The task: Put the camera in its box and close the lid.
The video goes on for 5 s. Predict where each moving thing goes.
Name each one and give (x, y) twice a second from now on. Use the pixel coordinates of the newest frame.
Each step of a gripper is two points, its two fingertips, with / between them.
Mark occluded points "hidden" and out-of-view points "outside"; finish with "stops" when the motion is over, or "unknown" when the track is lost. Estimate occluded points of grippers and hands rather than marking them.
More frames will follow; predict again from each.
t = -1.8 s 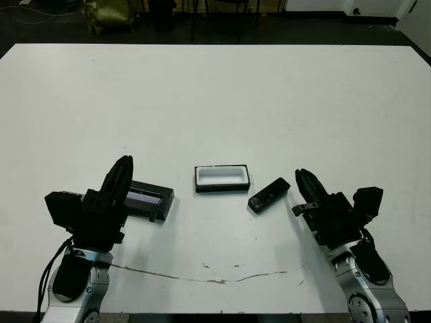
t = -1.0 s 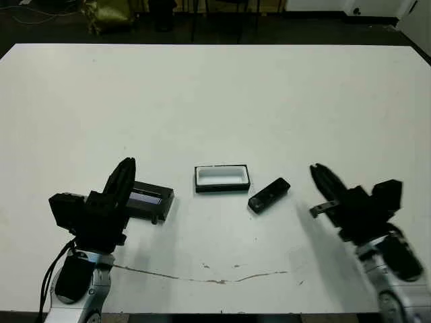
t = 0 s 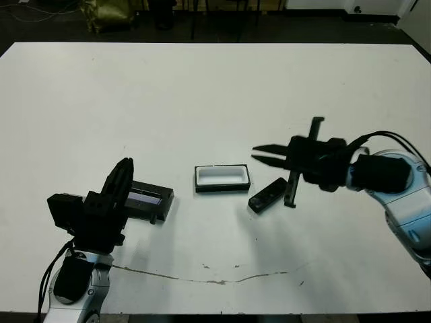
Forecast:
small black camera: (269, 195) (269, 195) (269, 195) (269, 195) (269, 196) (272, 198) (275, 200) (278, 201) (284, 199) (289, 198) (292, 196)
right gripper: (251, 155)/(253, 149) (252, 167)/(252, 160) (250, 177)/(249, 170) (246, 183)/(245, 175) (246, 189)/(244, 181) (249, 195)/(248, 188) (252, 202)/(251, 194) (256, 208)/(256, 201) (268, 215)/(267, 208) (279, 218)/(278, 211) (288, 216)/(288, 210)

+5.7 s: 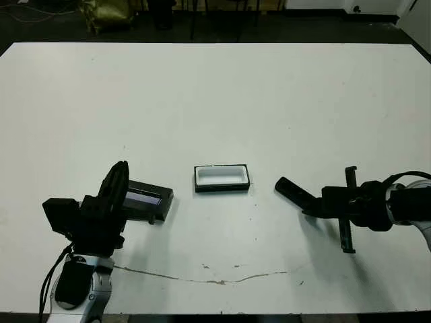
right gripper: (302, 212)/(302, 208) (307, 210)/(308, 206) (311, 196)/(312, 191) (313, 167)/(313, 160) (324, 172)/(331, 158) (323, 199)/(335, 160) (316, 210)/(329, 166) (309, 216)/(323, 172) (305, 212)/(320, 172) (305, 201)/(320, 170) (300, 195)/(314, 170)

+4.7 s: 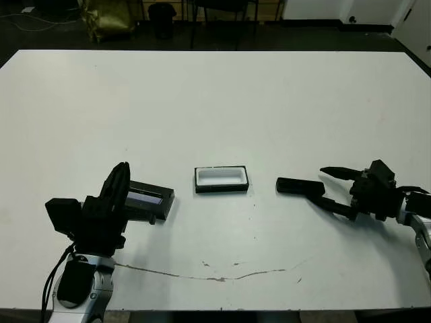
small black camera: (300, 187) (297, 187) (296, 192) (295, 195) (294, 196) (291, 197) (288, 199) (282, 186) (266, 162) (255, 151) (249, 153)
right gripper: (305, 195)/(320, 169) (297, 196)/(309, 172) (293, 210)/(302, 182) (294, 213)/(300, 187) (293, 215)/(301, 190) (292, 214)/(299, 194) (291, 210)/(295, 196) (284, 199)/(288, 184) (270, 176)/(274, 158) (260, 165)/(264, 145) (255, 166)/(256, 147)

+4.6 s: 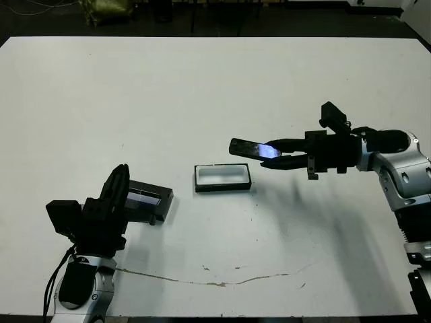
small black camera: (255, 150) (248, 154) (240, 160) (236, 168) (233, 172) (229, 172) (223, 172) stops
right gripper: (260, 164)/(264, 144) (254, 167)/(254, 148) (247, 172)/(244, 153) (244, 178)/(241, 159) (243, 181)/(238, 162) (238, 181)/(233, 162) (232, 181)/(227, 163) (229, 182)/(224, 164) (227, 192)/(221, 165) (232, 191)/(222, 151) (230, 159)/(235, 119)

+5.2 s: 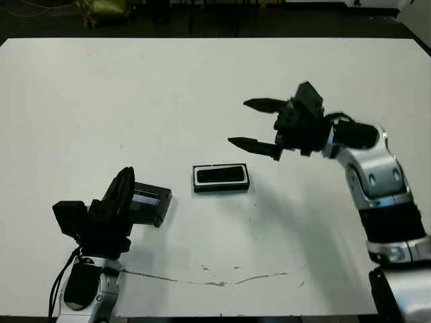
left gripper: (127, 167)/(132, 167) (127, 167)/(132, 167) (128, 166)/(133, 166) (128, 166)/(133, 166) (128, 167)/(133, 167) (117, 162)/(123, 162) (100, 139)/(105, 143) (103, 133)/(106, 141) (125, 133)/(123, 180) (136, 152)/(125, 208) (133, 160)/(122, 209)
right gripper: (228, 139)/(243, 103) (234, 141)/(238, 133) (231, 155)/(234, 148) (231, 173)/(233, 165) (232, 190)/(234, 182) (260, 140)/(264, 135) (279, 135)/(284, 131) (284, 141)/(288, 137) (290, 141)/(295, 137) (293, 141)/(298, 137) (296, 140)/(300, 137)

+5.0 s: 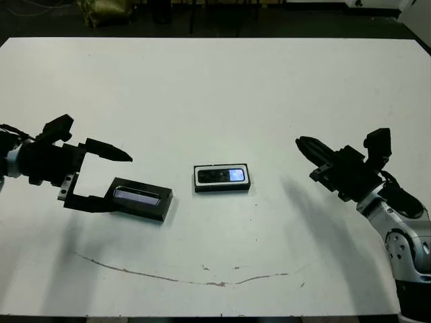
black box lid with window: (138, 199) (138, 199) (138, 199) (138, 199) (138, 199) (138, 199) (138, 197) (139, 193) (140, 188) (158, 181) (177, 173)
left gripper: (133, 160)/(122, 209) (137, 163)/(129, 205) (143, 161)/(134, 205) (148, 169)/(134, 214) (147, 173)/(133, 217) (144, 173)/(130, 214) (140, 173)/(128, 210) (135, 175)/(126, 206) (130, 176)/(124, 203) (147, 168)/(140, 195) (163, 161)/(157, 187)
right gripper: (296, 140)/(300, 137) (298, 141)/(303, 138) (300, 142)/(304, 139) (300, 143)/(304, 140) (300, 144)/(305, 141) (301, 145)/(305, 142) (301, 146)/(306, 143) (302, 146)/(307, 143) (302, 146)/(307, 143) (297, 149)/(301, 146) (291, 153)/(296, 150)

